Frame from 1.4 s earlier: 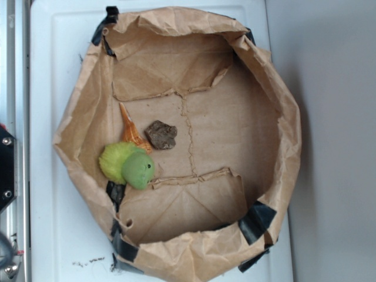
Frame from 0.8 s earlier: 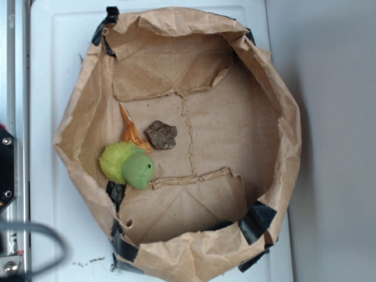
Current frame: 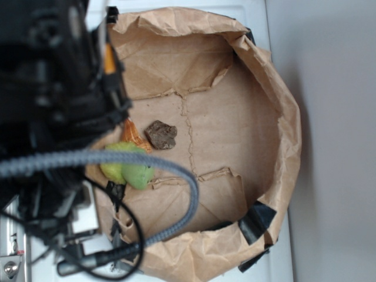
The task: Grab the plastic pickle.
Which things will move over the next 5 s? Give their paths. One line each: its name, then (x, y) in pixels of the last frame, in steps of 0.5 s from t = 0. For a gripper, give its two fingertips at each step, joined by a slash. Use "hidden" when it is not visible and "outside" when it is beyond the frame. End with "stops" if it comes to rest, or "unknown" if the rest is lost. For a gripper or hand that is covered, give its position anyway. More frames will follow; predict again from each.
black robot gripper: (91, 203)/(97, 106) (169, 171)/(159, 103) (191, 167)/(187, 101) (191, 175)/(185, 111) (200, 203)/(194, 141) (188, 231)/(184, 170) (163, 263)/(164, 203) (196, 257)/(187, 193) (218, 248)/(207, 187) (199, 250)/(192, 191) (179, 256)/(182, 197)

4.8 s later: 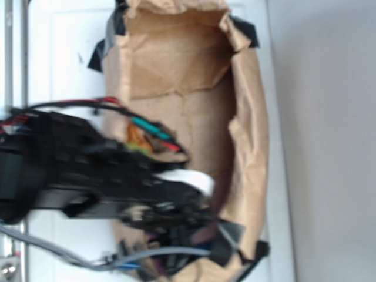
dark green plastic pickle: (195, 239) (180, 197) (183, 201) (184, 203) (184, 203) (184, 202) (184, 201) (184, 201) (184, 201) hidden hidden
black robot gripper: (172, 256)/(170, 197) (232, 234)/(227, 164) (249, 208)/(245, 135) (236, 201)/(236, 126) (223, 203)/(224, 126) (180, 212)/(189, 134) (146, 225)/(157, 147) (172, 229)/(170, 157) (191, 225)/(183, 161) (194, 220)/(182, 173) (200, 201)/(188, 164)

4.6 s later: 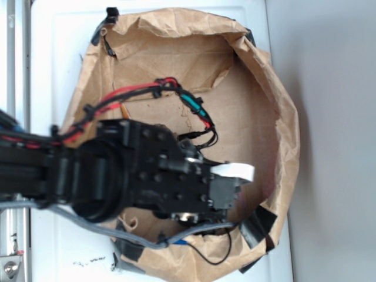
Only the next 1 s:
black robot gripper: (194, 219)/(182, 176) (202, 196)/(190, 161) (210, 174)/(198, 146)

